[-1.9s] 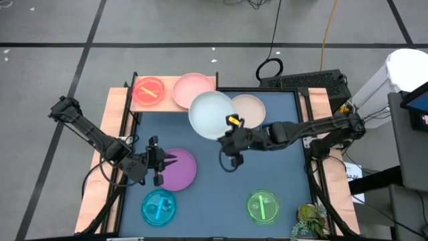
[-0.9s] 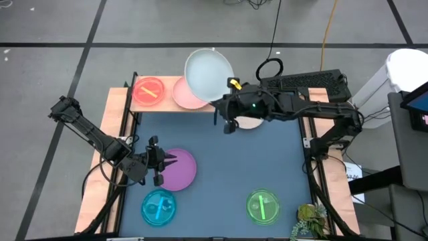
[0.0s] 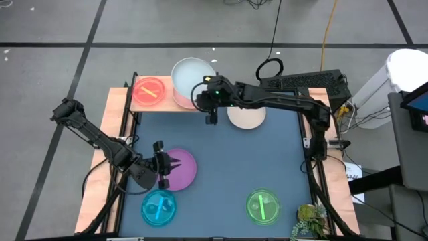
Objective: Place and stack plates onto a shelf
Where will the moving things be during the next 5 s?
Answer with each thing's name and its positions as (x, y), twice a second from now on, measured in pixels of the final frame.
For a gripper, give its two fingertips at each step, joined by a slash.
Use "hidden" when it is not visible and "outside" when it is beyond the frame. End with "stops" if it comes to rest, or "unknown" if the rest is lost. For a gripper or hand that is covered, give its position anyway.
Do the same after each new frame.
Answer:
light blue plate: (194, 79) (193, 81) (193, 84) (193, 88) stops
robot's left gripper: (180, 161)/(181, 165) (181, 162)/(181, 165) (181, 162)/(181, 165) (181, 162)/(181, 165) (181, 162)/(181, 165) (181, 163)/(181, 166) (180, 165)/(181, 168) (181, 165)/(181, 168) (179, 169)/(179, 172) (171, 192)/(170, 195) (169, 211)/(168, 214)
robot's right gripper: (195, 101)/(195, 101) (195, 101)/(195, 101) (195, 104)/(195, 104) (196, 106)/(196, 106) (196, 107)/(196, 104) (198, 97)/(198, 93) (202, 85)/(202, 85) (206, 91)/(206, 91) (216, 120)/(216, 120) (238, 155)/(238, 155) (242, 165)/(242, 165)

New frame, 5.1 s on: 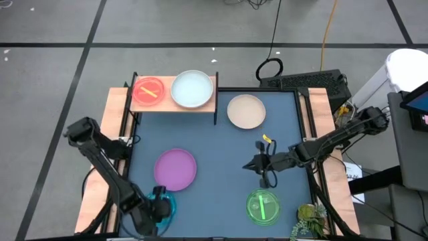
translucent teal plate: (158, 208) (158, 208) (158, 208) (158, 208) (158, 208) (158, 206) (158, 202) (158, 199) (157, 198) stops
robot's left gripper: (169, 213)/(168, 217) (165, 225)/(164, 229) (160, 226)/(159, 235) (162, 222)/(161, 235) (161, 222)/(160, 229) (157, 225)/(157, 229) (155, 221)/(155, 225) (153, 215)/(153, 219) (151, 214)/(151, 218) (153, 212)/(152, 216) (153, 213)/(153, 214)

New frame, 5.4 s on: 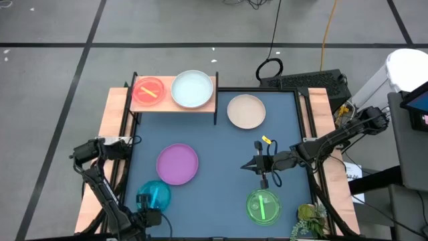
translucent teal plate: (153, 197) (156, 204) (161, 203) (184, 171) (190, 144) (181, 106) (171, 86) (163, 81) (162, 86) (157, 87) (154, 88)
robot's left gripper: (152, 215)/(152, 215) (153, 220)/(153, 220) (155, 221)/(155, 221) (176, 189)/(176, 190) (180, 163)/(180, 163) (172, 122)/(172, 122) (167, 102)/(167, 102) (163, 95)/(163, 95) (162, 98)/(162, 98) (159, 99)/(159, 99) (155, 100)/(155, 100)
robot's right gripper: (240, 167)/(240, 167) (240, 167)/(240, 167) (240, 167)/(240, 167) (240, 167)/(240, 167) (240, 159)/(240, 159) (239, 153)/(239, 153) stops

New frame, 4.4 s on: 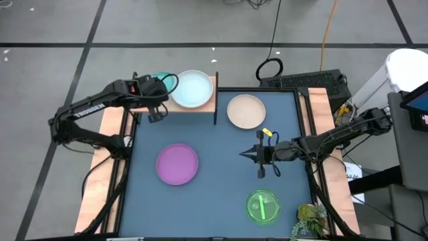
translucent teal plate: (158, 86) (154, 88) (152, 88) (150, 88) stops
robot's left gripper: (159, 99)/(159, 99) (156, 100)/(156, 100) (154, 99)/(154, 99) (154, 99)/(154, 99) (152, 98)/(152, 98) (151, 98)/(152, 100) (152, 98)/(153, 101) (157, 98)/(160, 103) (164, 106)/(167, 112) (174, 123)/(176, 130) (175, 153)/(175, 160)

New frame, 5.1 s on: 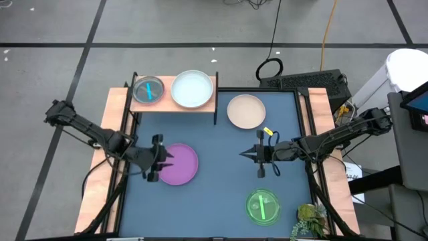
purple plate: (177, 164) (177, 164) (177, 164) (177, 164) (177, 164) (177, 164) (177, 163) (186, 172) (195, 184) (197, 192) (199, 194)
robot's left gripper: (174, 157)/(173, 164) (174, 178)/(172, 185) (172, 183)/(171, 189) (172, 182)/(171, 189) (170, 180)/(169, 187) (169, 179)/(167, 185) (168, 181)/(167, 181) (174, 189)/(173, 189) (178, 201)/(178, 202) (177, 207)/(176, 207) (179, 207)/(178, 207)
robot's right gripper: (239, 153)/(239, 153) (239, 153)/(239, 153) (239, 153)/(239, 153) (239, 153)/(239, 153) (239, 153)/(239, 153) (239, 153)/(239, 153) (239, 153)/(239, 153) (235, 164)/(235, 163) (227, 183)/(226, 179) (218, 198)/(215, 193) (218, 199)/(216, 197)

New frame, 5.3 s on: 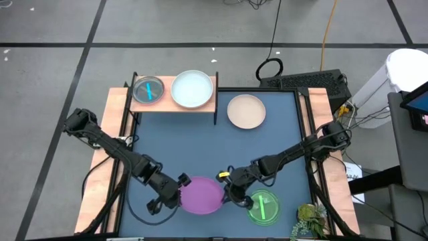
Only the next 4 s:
purple plate: (201, 195) (204, 187) (200, 174) (205, 148) (209, 122) (210, 97) (205, 74) (197, 72) (196, 75)
robot's left gripper: (181, 205)/(180, 205) (196, 195)/(192, 202) (198, 162)/(196, 174) (179, 131)/(182, 143) (170, 122)/(174, 133) (169, 125)/(173, 136) (167, 133)/(168, 137) stops
robot's right gripper: (220, 201)/(219, 201) (219, 200)/(219, 200) (215, 190)/(215, 190) (218, 171)/(218, 171) (219, 149)/(219, 149) (218, 118)/(218, 118) (209, 100)/(209, 100) (199, 95)/(199, 95) (199, 97)/(199, 96)

